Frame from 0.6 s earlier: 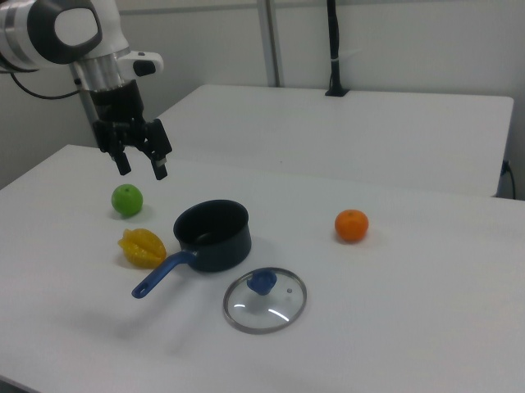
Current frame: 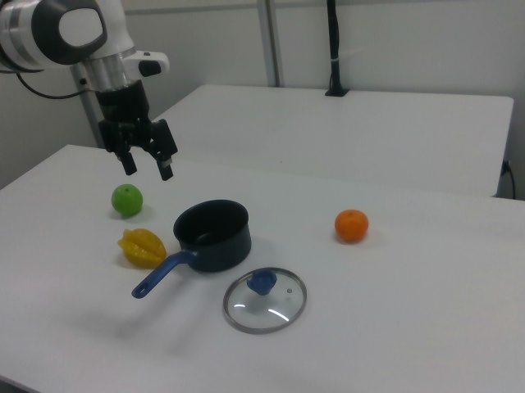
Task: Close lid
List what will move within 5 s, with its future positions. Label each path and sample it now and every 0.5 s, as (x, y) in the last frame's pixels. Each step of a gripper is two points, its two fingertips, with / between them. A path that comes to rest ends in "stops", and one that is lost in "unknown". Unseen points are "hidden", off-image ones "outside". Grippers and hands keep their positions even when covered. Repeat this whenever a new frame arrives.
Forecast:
glass lid with blue knob: (265, 300) (265, 300) (265, 300) (265, 300) (267, 295) (270, 271) (273, 246) (251, 233) (225, 222) (212, 218) (211, 219)
gripper: (169, 178)/(135, 173) (227, 196)/(188, 192) (268, 252)/(229, 246) (283, 281)/(245, 274) (283, 289)/(252, 283) (281, 286)/(257, 281) (287, 242)/(263, 238) (245, 198)/(221, 197) (225, 201)/(202, 201) (222, 206)/(200, 206) (218, 206)/(195, 206)

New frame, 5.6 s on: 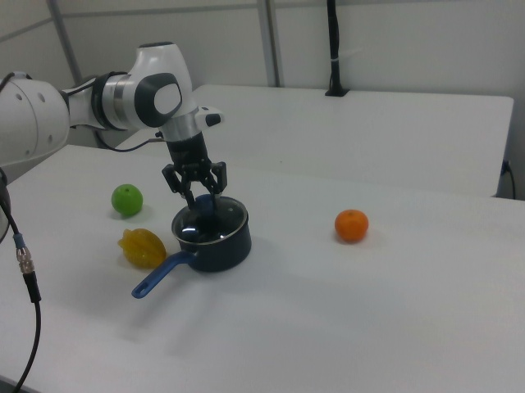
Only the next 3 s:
gripper: (218, 207)/(195, 207) (218, 208)/(195, 208) (218, 208)/(195, 208) (218, 208)/(196, 208) (219, 207)/(197, 207) (224, 202)/(190, 202) (226, 187)/(193, 186)

